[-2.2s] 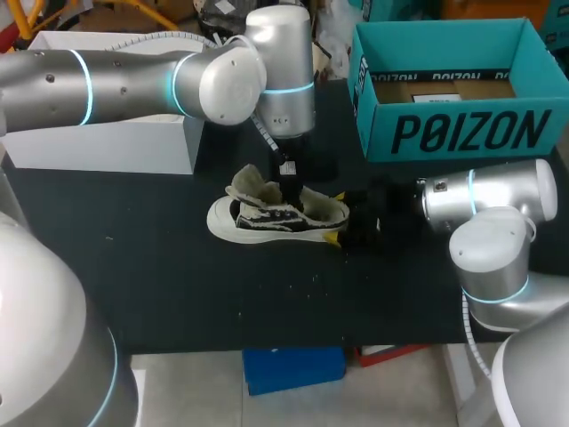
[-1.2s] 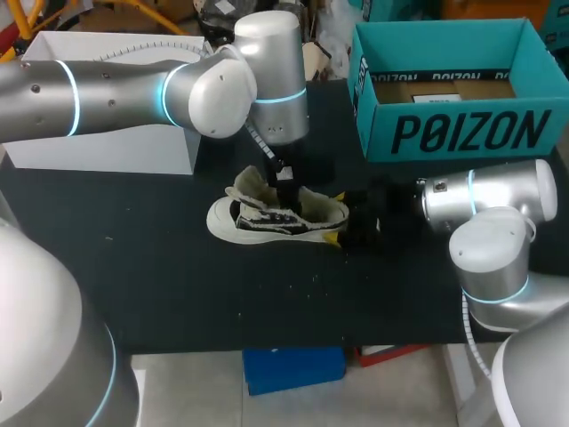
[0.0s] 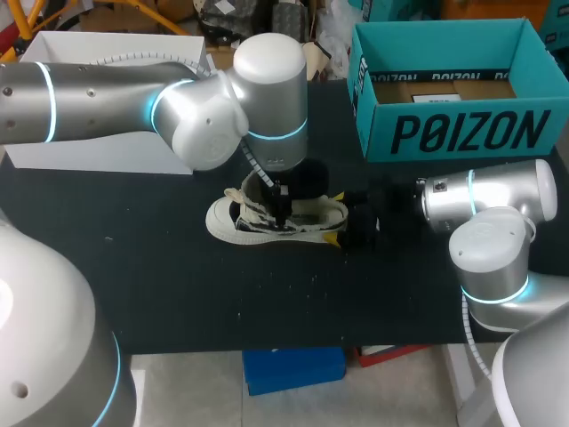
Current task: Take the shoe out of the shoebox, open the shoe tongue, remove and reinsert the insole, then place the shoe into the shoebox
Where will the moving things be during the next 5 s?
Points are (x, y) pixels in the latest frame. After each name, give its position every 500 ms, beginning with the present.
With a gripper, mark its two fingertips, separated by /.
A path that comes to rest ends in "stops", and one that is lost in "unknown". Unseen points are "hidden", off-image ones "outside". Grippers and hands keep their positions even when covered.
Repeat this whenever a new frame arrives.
blue and white insole: (281, 222) (281, 222) (281, 221) (282, 220) (283, 219) (285, 217) (286, 214) (288, 212) (290, 210) stops
robot's left gripper: (285, 219)/(285, 236) (289, 221)/(288, 239) (285, 216)/(288, 236) (282, 210)/(285, 228) (289, 224)/(289, 226) (293, 224)/(293, 226) (293, 218)/(293, 219) (293, 206)/(293, 207) (295, 202)/(294, 203) (305, 201)/(300, 220) (317, 203)/(311, 222)

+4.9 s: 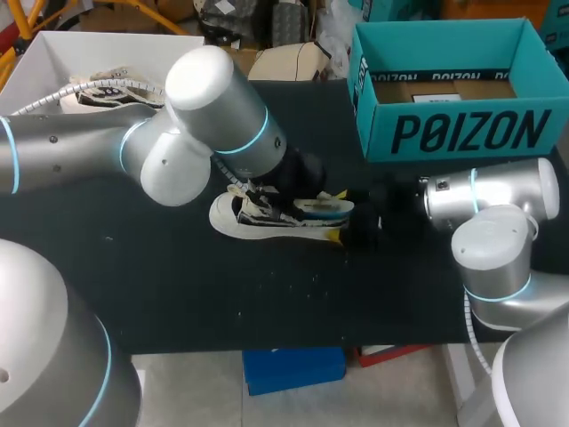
blue and white insole: (293, 211) (293, 211) (297, 208) (300, 204) (318, 181) (345, 144) (349, 135) (356, 118) (367, 97) (388, 69) (399, 53)
robot's left gripper: (313, 203)/(307, 221) (331, 197)/(325, 216) (329, 196)/(326, 212) (329, 199)/(328, 203) (345, 173)/(344, 178) (366, 122)/(366, 126) (365, 119)/(364, 122) (366, 92)/(365, 95) (374, 62)/(373, 64) (392, 23)/(392, 25) (399, 4)/(399, 6)

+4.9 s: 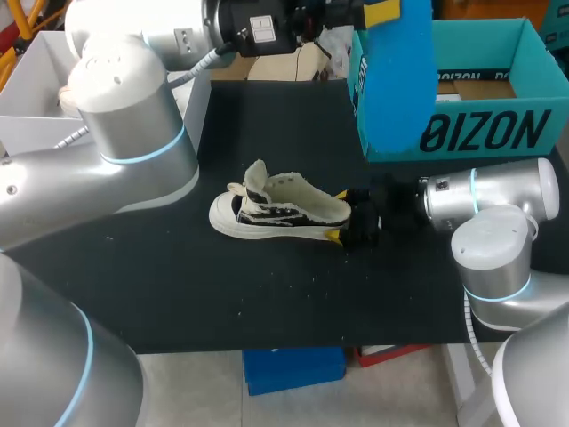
robot's right gripper: (324, 234)/(330, 207) (332, 233)/(334, 197) (344, 218)/(339, 185) (337, 212)/(334, 178) (331, 216)/(328, 182) (324, 218)/(321, 184) (318, 221)/(316, 187) (315, 219)/(311, 185) (316, 212)/(312, 176) (321, 220)/(322, 184) (326, 229)/(329, 193)

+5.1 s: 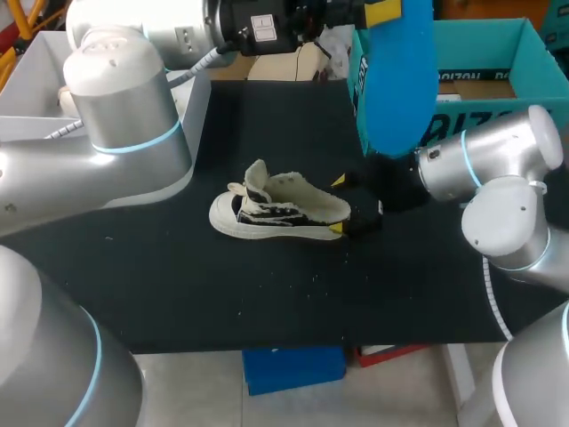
robot's right gripper: (329, 229)/(331, 193) (336, 228)/(339, 193) (344, 215)/(343, 178) (341, 199)/(335, 162) (319, 190)/(314, 168) (300, 194)/(296, 177) (293, 208)/(290, 194) (291, 202)/(291, 201) (291, 202)/(291, 201) (294, 198)/(293, 197) (305, 178)/(306, 178)

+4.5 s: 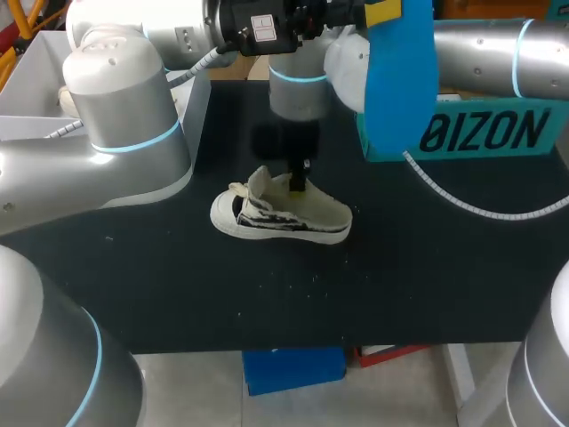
black and white canvas shoe: (281, 210) (285, 199) (289, 188) (293, 189) (295, 194) stops
robot's right gripper: (294, 198)/(293, 197) (305, 178)/(306, 178) (308, 179)/(308, 179) (308, 185)/(309, 185) (308, 195)/(309, 195) (288, 181)/(316, 179) (292, 160)/(328, 160) (300, 149)/(328, 158) (307, 135)/(329, 153) (315, 129)/(328, 154) (320, 126)/(330, 152)

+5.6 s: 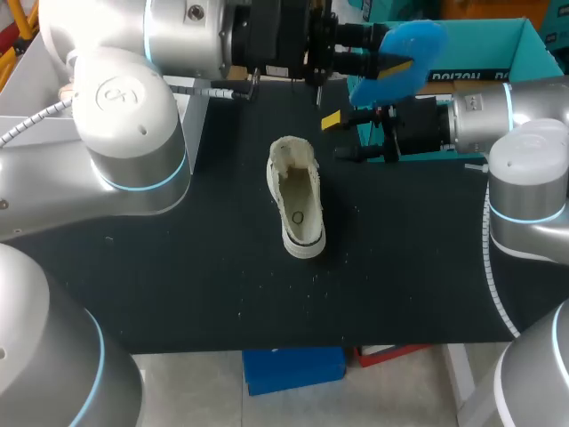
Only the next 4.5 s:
blue and white insole: (398, 63) (396, 114) (394, 165) (391, 215) (368, 255) (374, 272) (361, 279) (329, 271) (299, 242) (294, 206)
robot's left gripper: (412, 49)/(411, 55) (414, 56)/(413, 63) (430, 154)/(428, 160) (404, 236)/(403, 241) (380, 274)/(379, 279) (386, 301)/(385, 304) (375, 323)/(374, 325) (335, 306)/(335, 308) (304, 276)/(304, 278) (300, 238)/(300, 240)

